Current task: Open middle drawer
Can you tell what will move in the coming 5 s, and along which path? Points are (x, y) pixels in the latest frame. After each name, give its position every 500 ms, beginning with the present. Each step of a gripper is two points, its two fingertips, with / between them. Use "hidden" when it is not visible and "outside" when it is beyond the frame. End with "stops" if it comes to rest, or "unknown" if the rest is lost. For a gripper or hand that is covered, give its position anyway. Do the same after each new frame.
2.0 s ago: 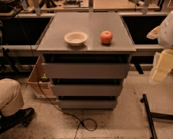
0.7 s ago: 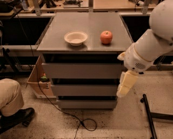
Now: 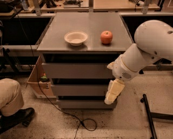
robot gripper: (108, 67)/(108, 103) (99, 75)/(98, 109) (94, 85)/(91, 116) (89, 90)/(86, 120) (89, 90)/(86, 119) (92, 89)/(87, 116) (95, 87)/(90, 111) (95, 85)/(90, 108) (96, 83)/(90, 105) (96, 82)/(90, 103) (95, 83)/(89, 103)

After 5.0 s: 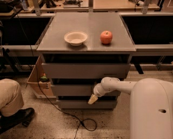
gray middle drawer: (86, 89) (86, 90) (86, 91) (86, 92) (86, 92) (86, 92) (86, 92) (86, 92) (86, 92) (86, 93) (86, 96)
robot gripper: (95, 83)/(89, 103) (95, 85)/(90, 100) (94, 87)/(90, 101) (93, 87)/(89, 104) (92, 92)/(88, 109) (90, 97)/(87, 115) (92, 93)/(87, 119) (92, 90)/(87, 115) (93, 89)/(88, 112) (93, 92)/(89, 111) (92, 99)/(91, 109)

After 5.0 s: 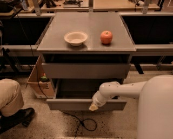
gray middle drawer: (86, 96) (86, 101) (86, 101) (86, 101) (86, 101) (86, 101) (86, 101) (86, 102) (86, 103) (86, 104) (86, 106)
robot gripper: (92, 99)/(91, 109) (93, 107)/(91, 114) (91, 108)/(89, 116) (89, 108)/(87, 118) (89, 104)/(87, 114) (90, 102)/(89, 107) (91, 103)/(91, 108) (92, 106)/(91, 109) (92, 108)/(91, 111) (92, 110)/(91, 114) (93, 115)/(91, 119)

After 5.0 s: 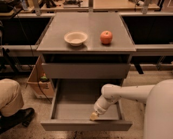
gray middle drawer: (86, 106) (86, 108) (86, 109) (86, 109) (86, 109) (86, 109) (86, 109) (86, 110) stops
robot gripper: (93, 115)/(91, 119) (95, 118)/(93, 123) (94, 117)/(93, 123) (93, 115)/(91, 121) (93, 114)/(91, 119) (94, 115)/(92, 119) (94, 116)/(92, 120) (94, 118)/(93, 122) (95, 120)/(94, 124) (99, 115)/(98, 120) (103, 111)/(102, 116)

